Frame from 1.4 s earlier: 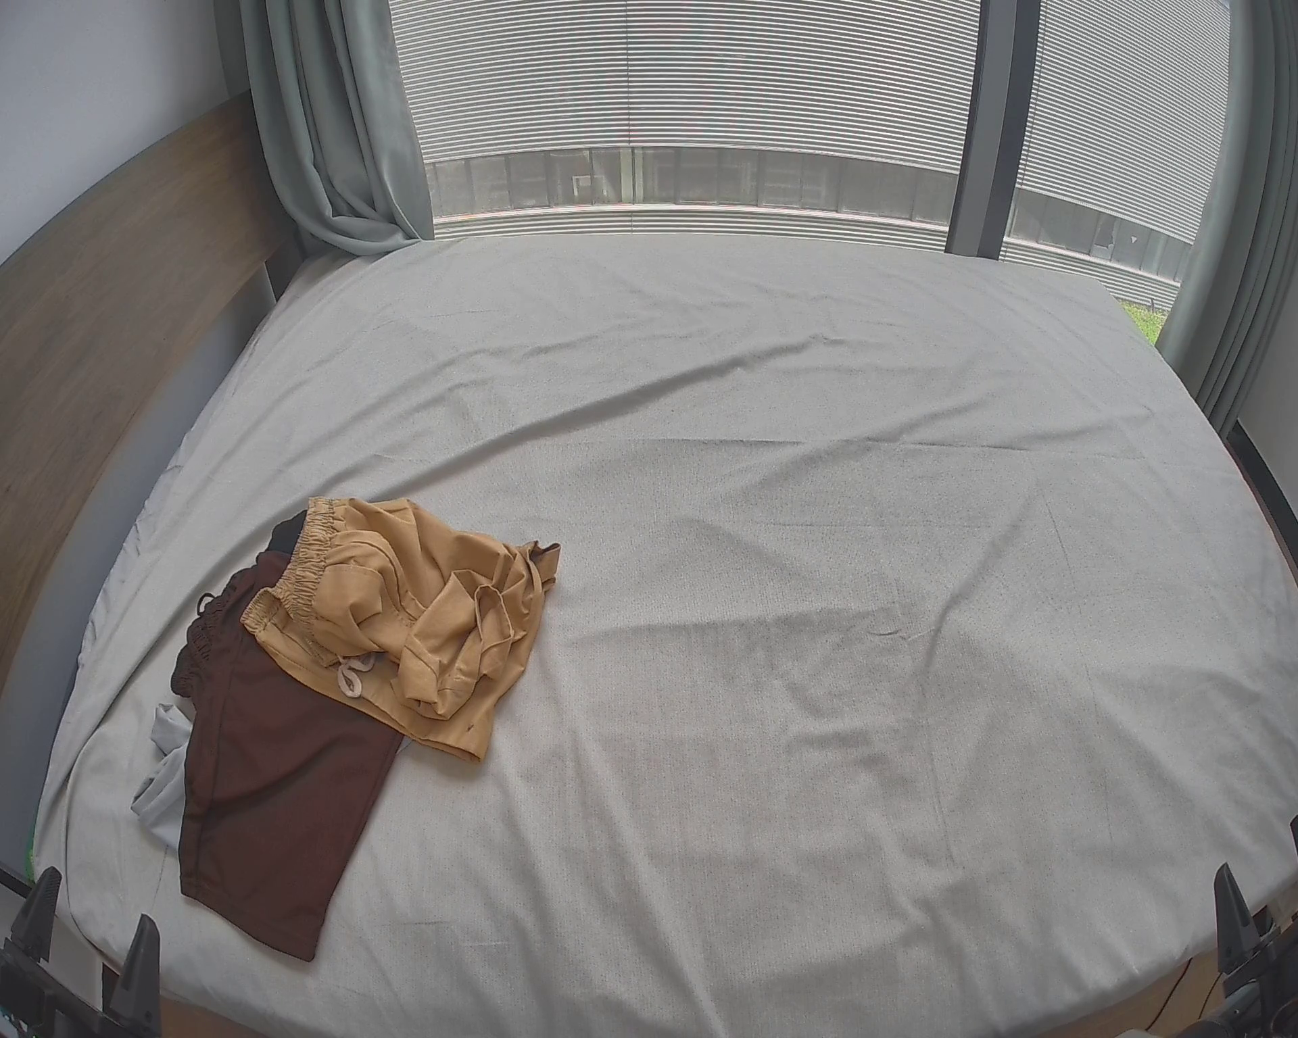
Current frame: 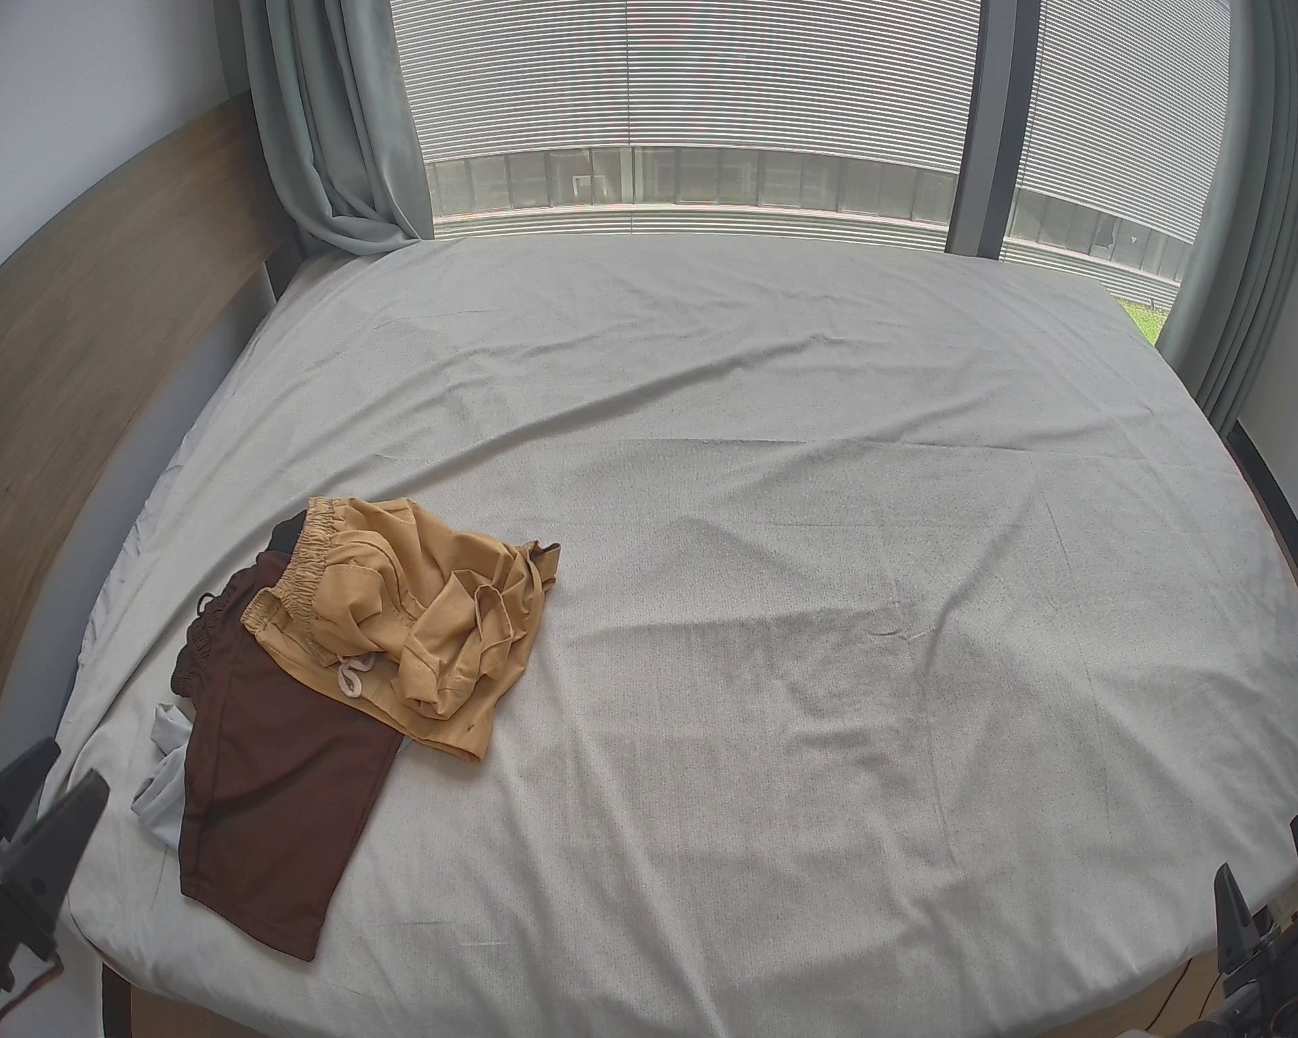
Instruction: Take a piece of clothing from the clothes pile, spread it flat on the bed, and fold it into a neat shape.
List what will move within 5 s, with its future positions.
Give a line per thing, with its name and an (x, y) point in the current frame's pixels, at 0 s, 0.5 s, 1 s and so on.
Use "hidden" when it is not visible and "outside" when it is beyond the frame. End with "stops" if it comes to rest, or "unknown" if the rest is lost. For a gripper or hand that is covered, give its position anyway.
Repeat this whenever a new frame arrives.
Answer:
robot's left gripper: (50, 767) (117, 669) (159, 634) (205, 595) (238, 577) (260, 561) (275, 556) (293, 553) (316, 556) (333, 554) (342, 559)

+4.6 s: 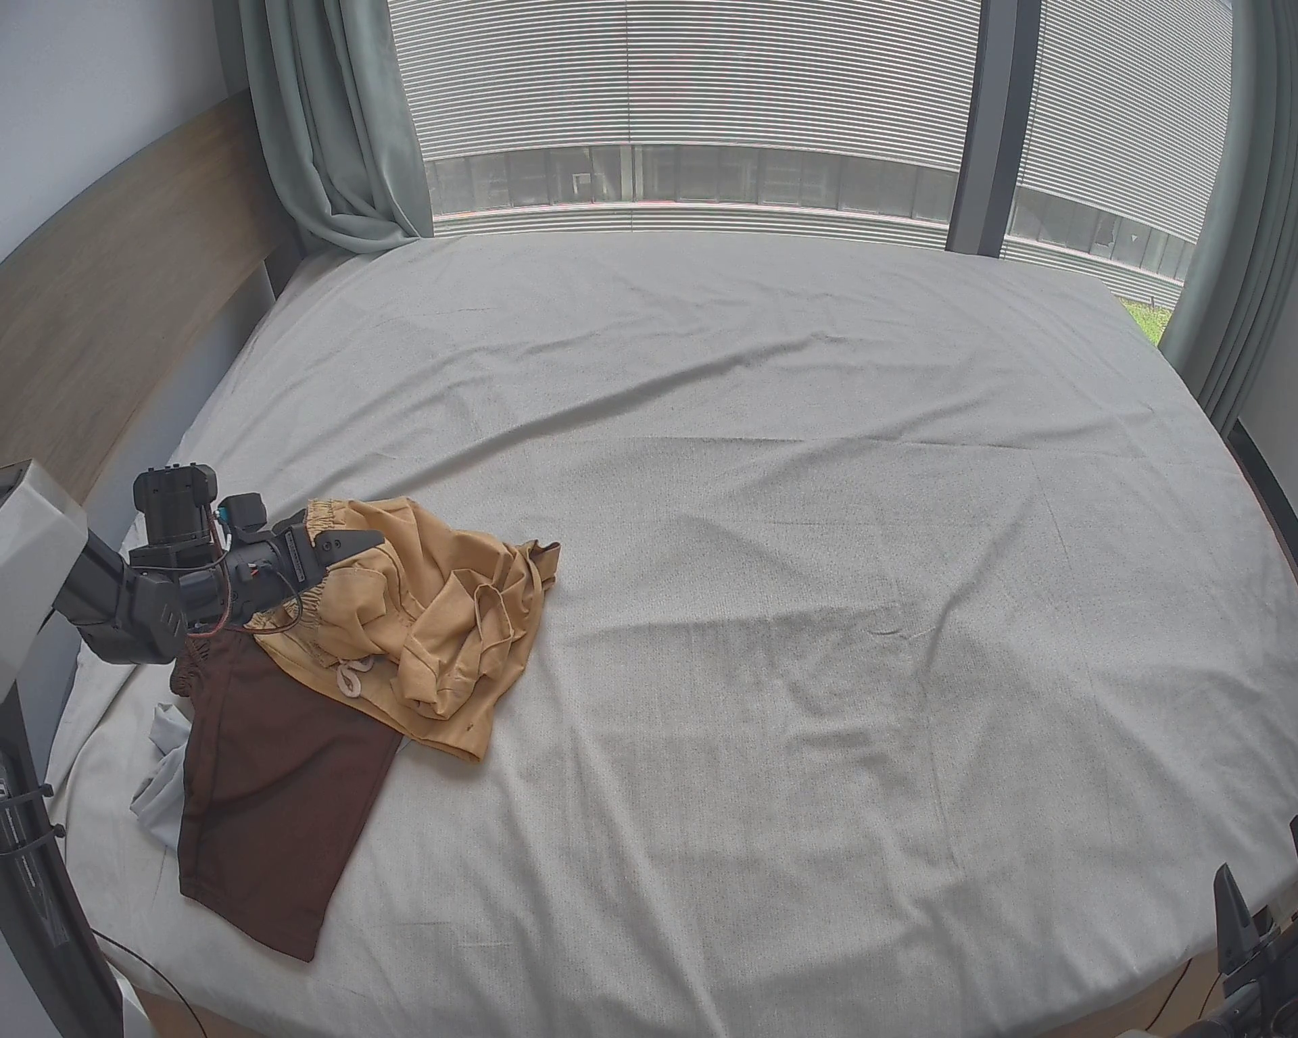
tan drawstring shorts: (408, 616) (409, 616) (409, 616) (410, 613) (416, 608) (425, 600) (444, 596) (489, 607) (584, 626) (677, 644) (745, 643)
robot's left gripper: (335, 557) (343, 561) (346, 563) (338, 532) (349, 486) (389, 438) (438, 404) (501, 396) (605, 397) (732, 391) (846, 367)

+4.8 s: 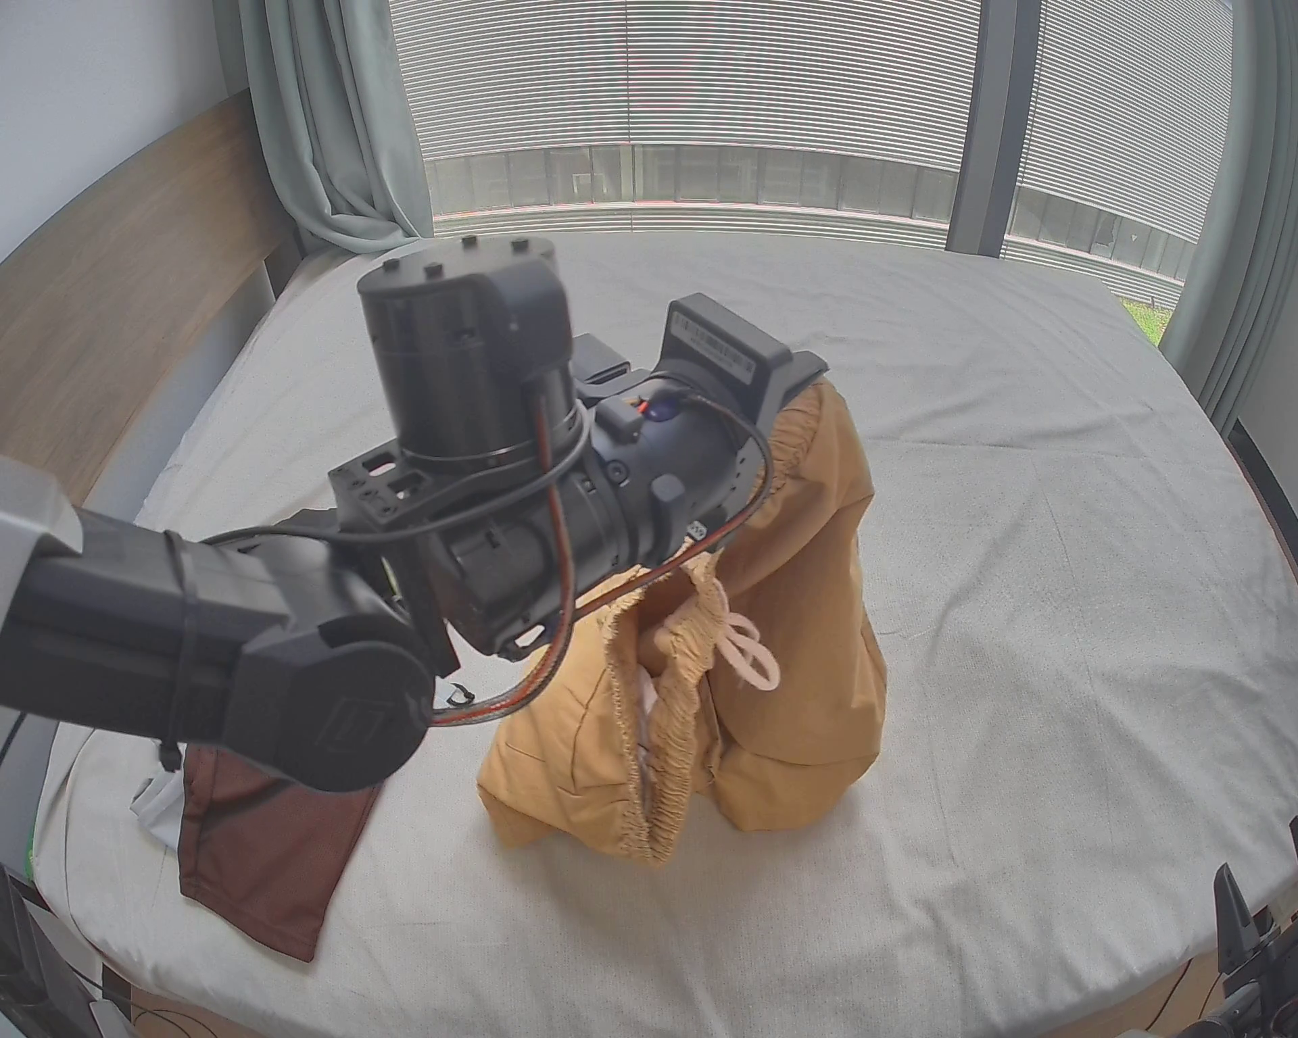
tan drawstring shorts: (708, 649) (801, 634) (778, 630) (726, 630) (647, 687) (621, 718) (608, 724) (599, 729) stops
robot's left gripper: (802, 374) (928, 315) (863, 194) (694, 389) (577, 481) (502, 553) (445, 573) (407, 623) (416, 621) stops
robot's right gripper: (1273, 861) (1273, 861) (1273, 861) (1273, 861) (1273, 861) (1273, 861) (1273, 861) (1273, 861) (1273, 861) (1275, 858) outside

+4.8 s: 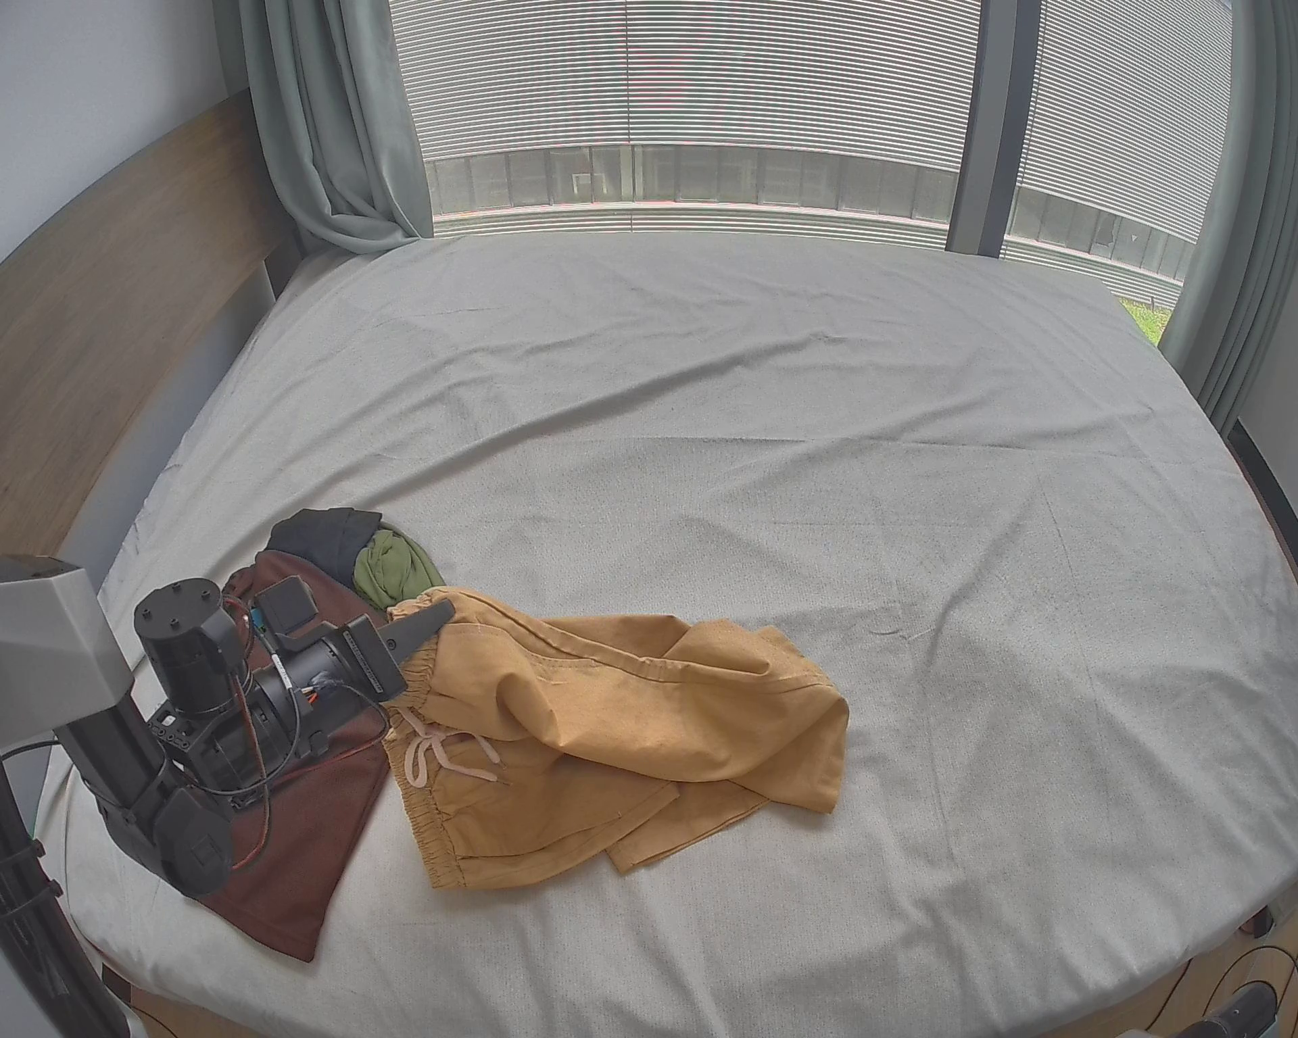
robot's right gripper: outside outside (1193, 551) (1079, 579) (990, 639) (947, 665) (905, 722) (868, 749) (841, 772) (828, 784) (828, 776)

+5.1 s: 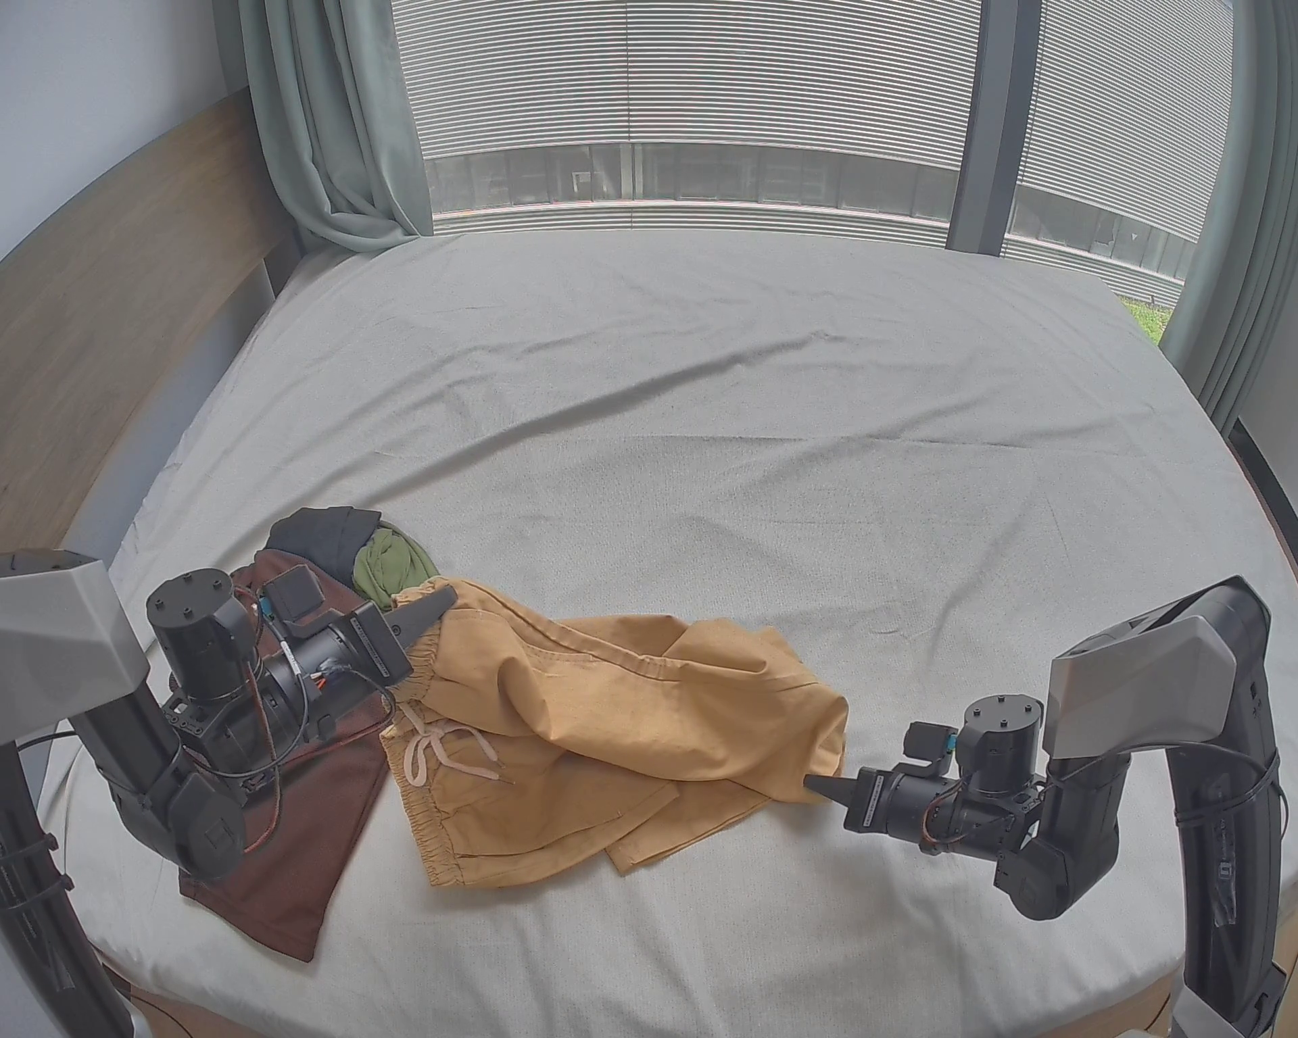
robot's left gripper: (425, 606) (413, 602) (410, 617) (407, 617) (405, 613) (402, 609) (402, 610) (402, 609) (401, 608) (400, 607) (390, 602)
robot's right gripper: (830, 784) (831, 848) (823, 852) (840, 806) (832, 784) (814, 795) (791, 770) (819, 719) (824, 713) (819, 711) (828, 718)

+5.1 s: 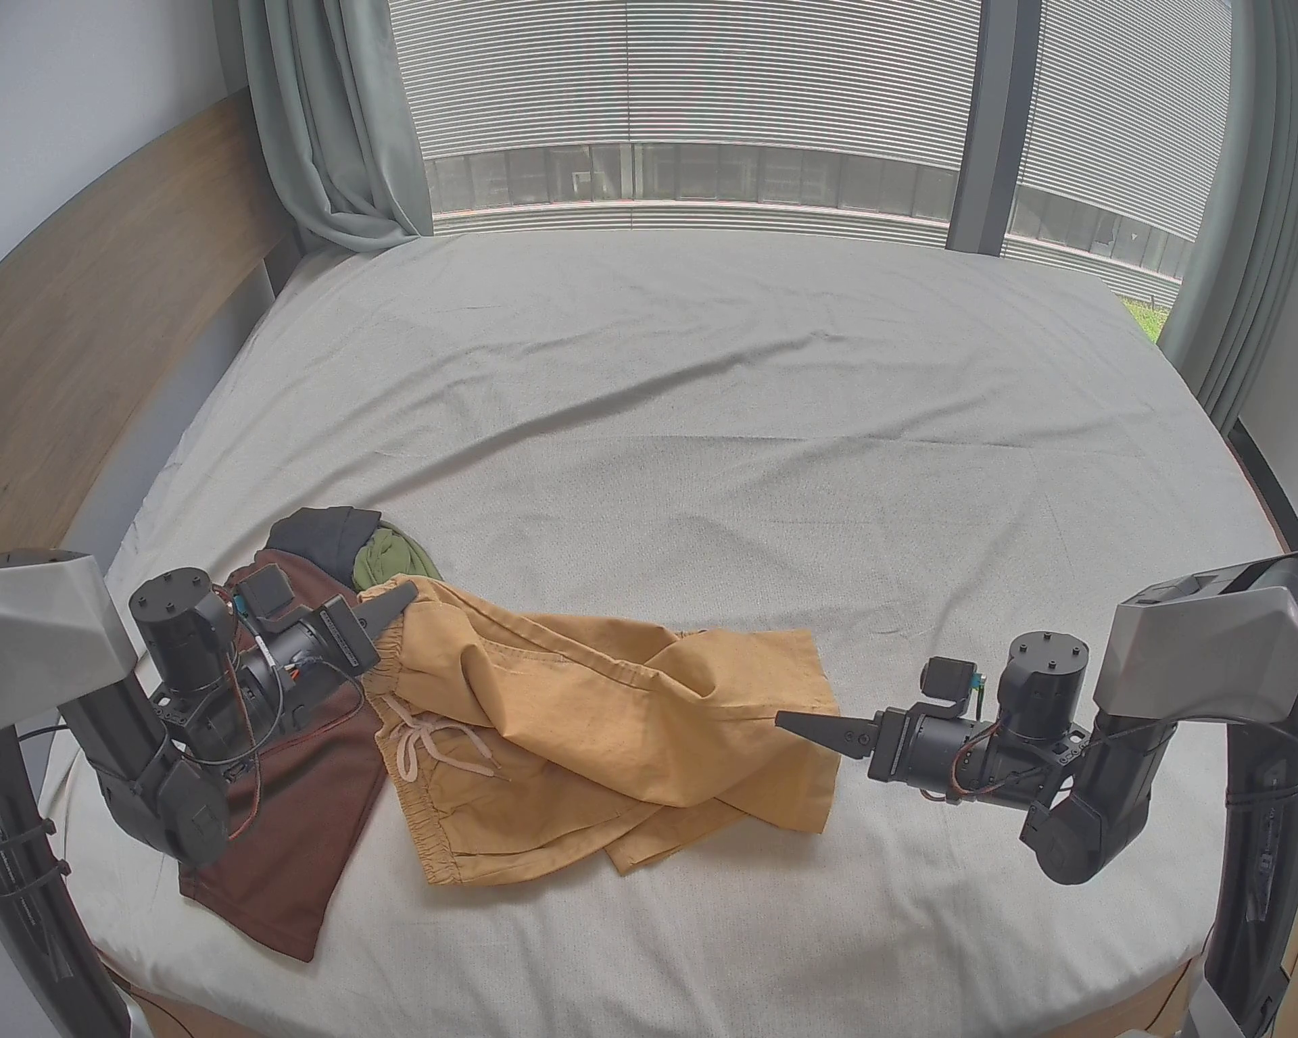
tan drawstring shorts: (592, 730) (592, 730) (594, 730) (596, 728) (612, 719) (627, 708) (643, 676) (653, 654) (655, 640) (655, 628) (653, 618)
robot's left gripper: (389, 601) (391, 602) (391, 602) (399, 596) (409, 587) (414, 571) (403, 528) (389, 517) (368, 507) (349, 499) (343, 498)
robot's right gripper: (828, 724) (789, 736) (780, 742) (805, 742) (867, 686) (913, 622) (955, 562) (994, 514) (1015, 494) (1023, 489) (1031, 486)

